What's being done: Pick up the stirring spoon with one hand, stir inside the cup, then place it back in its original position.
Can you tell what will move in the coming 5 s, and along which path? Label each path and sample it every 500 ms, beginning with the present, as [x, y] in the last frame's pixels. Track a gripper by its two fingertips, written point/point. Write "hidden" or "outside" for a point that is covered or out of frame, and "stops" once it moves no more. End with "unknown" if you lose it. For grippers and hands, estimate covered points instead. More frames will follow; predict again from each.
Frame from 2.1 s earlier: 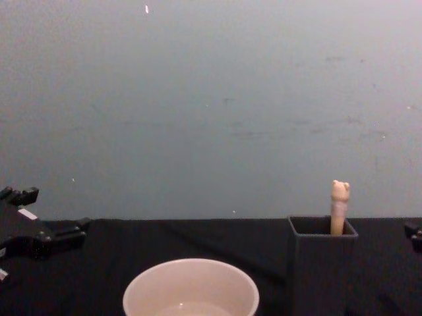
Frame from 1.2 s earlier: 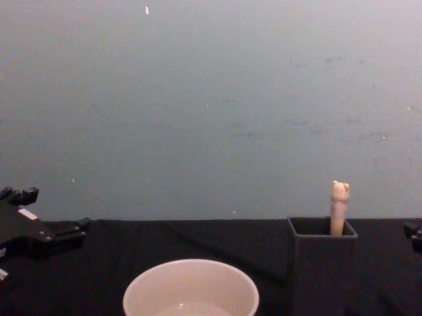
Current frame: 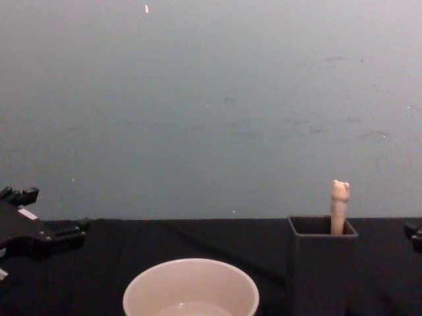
metal spoon with beige bear-shaped handle: [334, 250] [334, 250] [334, 250] [334, 250] [334, 250] [334, 250] [334, 250] [334, 250] [331, 241] [313, 194] [286, 126]
robot's right gripper: [413, 229]/outside [413, 229]/outside [395, 222]/outside [361, 216]/[404, 199] [323, 214]/[365, 199] [307, 204]/[348, 190] [308, 203]/[348, 190] [317, 200]/[339, 192] [325, 198]/[335, 195] [319, 124]/[328, 123] [298, 56]/[306, 55]

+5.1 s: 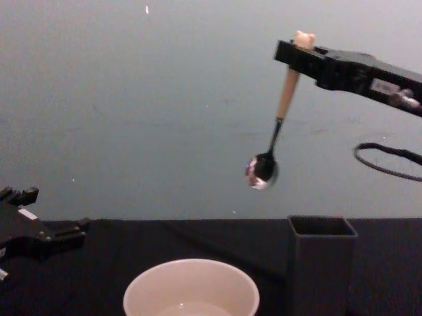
metal spoon with beige bear-shaped handle: [281, 112] [229, 136] [207, 192] [200, 218] [193, 243] [190, 256] [209, 251] [217, 265] [215, 263] [211, 256] [207, 250]
robot's right gripper: [282, 51]/[291, 50] [216, 69]/[223, 67] [199, 131]/[206, 126] [186, 167]/[194, 160] [178, 188]/[185, 180] [175, 204]/[182, 196] [193, 195]/[200, 187] [207, 210]/[214, 201] [166, 213]/[174, 204] [166, 195]/[174, 187] [185, 195]/[193, 187]

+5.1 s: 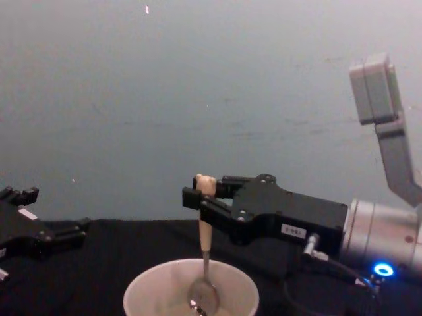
metal spoon with beige bear-shaped handle: [206, 248] [197, 261] [187, 268] [174, 254] [193, 254] [211, 255] [199, 276] [175, 267] [190, 259] [207, 259] [208, 276]
robot's right gripper: [189, 194]/[196, 187] [203, 207]/[211, 198] [163, 217]/[171, 207] [158, 197]/[166, 189] [173, 199]/[181, 191] [192, 200]/[200, 192] [185, 222]/[192, 212] [148, 217]/[157, 207] [174, 205]/[182, 197] [185, 205]/[193, 197] [198, 219]/[205, 210]

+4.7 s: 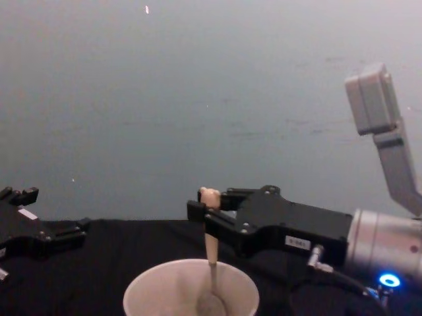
metal spoon with beige bear-shaped handle: [212, 260] [205, 285] [167, 268] [187, 256] [192, 255] [194, 240] [217, 149] [277, 110] [318, 130] [327, 158] [325, 189]
robot's right gripper: [193, 207]/[201, 199] [186, 228]/[194, 218] [141, 213]/[149, 204] [166, 203]/[175, 195] [172, 204]/[181, 196] [175, 190]/[184, 183] [204, 89]/[213, 85] [264, 46]/[274, 43] [307, 68]/[316, 64] [314, 96]/[324, 92] [316, 131]/[326, 128]

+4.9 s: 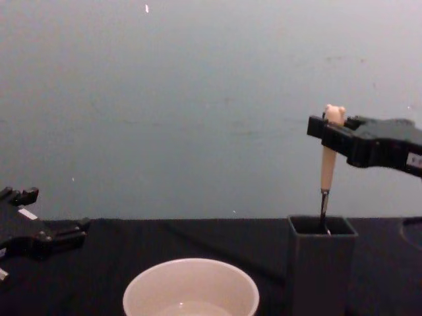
metal spoon with beige bear-shaped handle: [326, 184] [323, 218] [323, 233] [324, 248] [321, 247] [328, 251] stops
robot's right gripper: [315, 125]/[325, 122] [318, 161]/[328, 159] [319, 185]/[330, 182] [318, 197]/[328, 194] [316, 196]/[329, 193] [303, 198]/[338, 189] [299, 181]/[345, 171] [355, 105]/[407, 94] [358, 210]/[408, 195] [355, 228]/[404, 212] [355, 227]/[404, 211]

